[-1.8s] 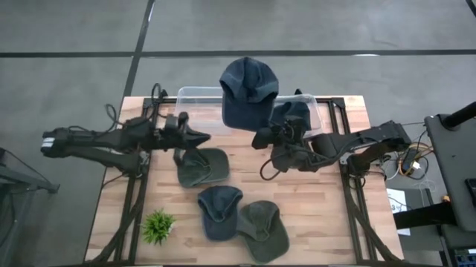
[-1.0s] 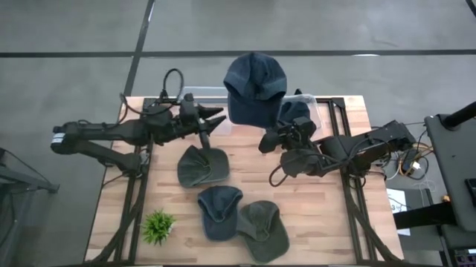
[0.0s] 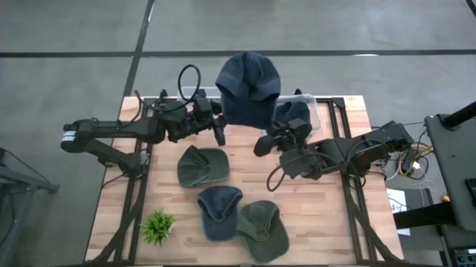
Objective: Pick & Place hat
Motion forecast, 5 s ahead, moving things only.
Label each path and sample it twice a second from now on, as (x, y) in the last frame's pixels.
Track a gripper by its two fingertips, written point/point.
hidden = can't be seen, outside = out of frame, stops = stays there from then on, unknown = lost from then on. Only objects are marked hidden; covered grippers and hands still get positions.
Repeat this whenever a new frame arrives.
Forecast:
navy blue baseball cap: (248, 90) (245, 93) (234, 108) (239, 137) (248, 143) (250, 144) (253, 145) (254, 146) (254, 146) (254, 143) (255, 136)
robot's left gripper: (234, 102)/(237, 108) (232, 104)/(232, 105) (210, 112)/(210, 112) (216, 130)/(216, 130) (229, 133)/(229, 133) (233, 130)/(233, 130) (234, 132)/(234, 132) (231, 129)/(231, 129) (233, 131)/(233, 131) (234, 130)/(233, 131) (235, 122)/(235, 124)
robot's right gripper: (267, 118)/(268, 118) (265, 121)/(266, 121) (274, 121)/(280, 115) (270, 127)/(276, 114) (258, 132)/(264, 115) (259, 135)/(262, 119) (256, 135)/(258, 121) (262, 138)/(263, 127) (262, 136)/(264, 124) (264, 125)/(264, 125) (270, 120)/(270, 119)

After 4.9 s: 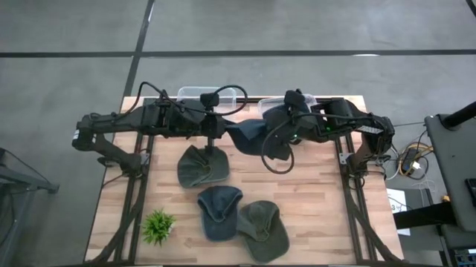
navy blue baseball cap: (254, 137) (260, 131) (275, 115) (284, 103) (284, 99) (284, 103) (283, 108) (283, 111) (286, 113) (290, 115) (295, 114)
robot's left gripper: (235, 122)/(235, 124) (233, 117)/(234, 123) (207, 103)/(210, 112) (197, 105)/(201, 113) (197, 108)/(201, 116) (195, 114)/(198, 122) stops
robot's right gripper: (268, 122)/(268, 122) (273, 115)/(273, 115) (282, 98)/(282, 98) (290, 85)/(290, 85) (287, 83)/(287, 83) (283, 93)/(283, 93) (283, 96)/(283, 96) (280, 100)/(280, 100) (282, 106)/(282, 106) (291, 113)/(291, 113) (299, 110)/(301, 110)

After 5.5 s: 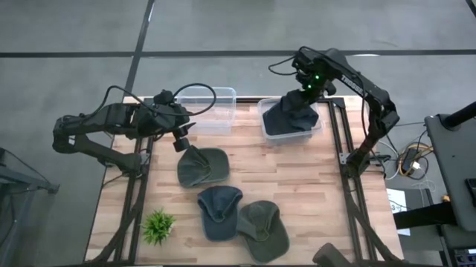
robot's left gripper: (193, 113)/(196, 121) (193, 113)/(196, 121) (193, 113)/(196, 121) (193, 113)/(196, 121) (193, 113)/(196, 121) (194, 115)/(197, 124) (201, 131)/(205, 138) (196, 178)/(201, 182) (194, 195)/(202, 198) (195, 207)/(203, 209) (200, 217)/(208, 219)
robot's right gripper: (301, 107)/(307, 105) (304, 109)/(307, 107) (306, 122)/(306, 122) (299, 127)/(300, 126) (300, 125)/(301, 124) (307, 135)/(307, 135) (291, 160)/(292, 159) (294, 162)/(294, 161) (297, 163)/(297, 162) (300, 166)/(300, 164) (303, 165)/(303, 164)

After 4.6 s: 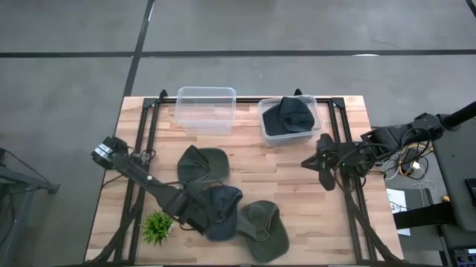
navy blue baseball cap: (219, 212) (219, 212) (219, 212) (219, 212) (220, 212) (222, 207) (230, 181) (238, 155) (247, 136) (258, 120) (269, 105)
robot's left gripper: (194, 209)/(201, 211) (200, 217)/(207, 219) (199, 217)/(207, 218) (204, 219)/(211, 219) (207, 220)/(213, 221) (208, 217)/(212, 217) (213, 207)/(214, 207) (216, 171)/(217, 171) (234, 120)/(234, 120) (236, 102)/(237, 102) (253, 95)/(253, 95)
robot's right gripper: (301, 166)/(301, 165) (303, 165)/(304, 164) (305, 165)/(305, 164) (305, 165)/(305, 164) (305, 165)/(305, 164) (305, 165)/(305, 164) (305, 165)/(305, 164) (304, 166)/(304, 164) (289, 161)/(290, 158) (281, 146)/(286, 142) (286, 131)/(290, 127)

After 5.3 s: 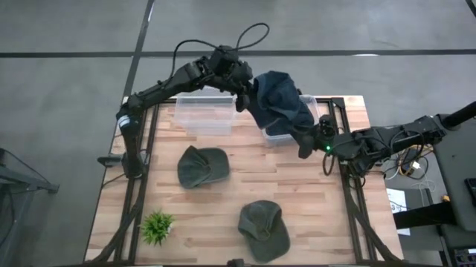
navy blue baseball cap: (273, 100) (278, 84) (283, 82) (282, 79) (281, 76) (281, 75) (285, 85) (286, 85) (288, 85) (296, 87) (304, 90)
robot's left gripper: (258, 90)/(258, 90) (261, 77)/(261, 77) (265, 75)/(265, 76) (262, 69)/(262, 70) (260, 69)/(260, 69) (260, 69)/(260, 69) (265, 78)/(265, 79) (266, 81)/(266, 82) (265, 82)/(265, 84) (256, 78)/(258, 83) (230, 66)/(233, 71)
robot's right gripper: (288, 130)/(293, 126) (286, 121)/(292, 119) (281, 111)/(290, 109) (281, 106)/(292, 104) (283, 106)/(294, 104) (287, 102)/(297, 101) (286, 98)/(296, 98) (291, 97)/(292, 97) (292, 96)/(292, 96) (302, 93)/(302, 93) (305, 99)/(305, 99)

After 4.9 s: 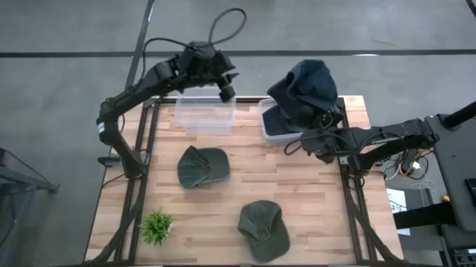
navy blue baseball cap: (305, 89) (301, 94) (296, 95) (291, 104) (295, 102) (298, 99) (299, 100) (295, 104) (291, 108) stops
robot's left gripper: (234, 67)/(236, 72) (215, 60)/(218, 64) (197, 61)/(200, 65) (197, 67)/(200, 71) (197, 66)/(200, 70) (197, 66)/(200, 70) (188, 62)/(191, 66) (182, 63)/(185, 67) stops
robot's right gripper: (306, 98)/(306, 98) (299, 102)/(299, 102) (295, 103)/(295, 103) (292, 113)/(292, 113) (308, 112)/(308, 112) (307, 111)/(307, 111) (301, 110)/(302, 110) (297, 113)/(297, 114) (296, 119)/(297, 119) (295, 120)/(297, 122) (292, 117)/(296, 123)

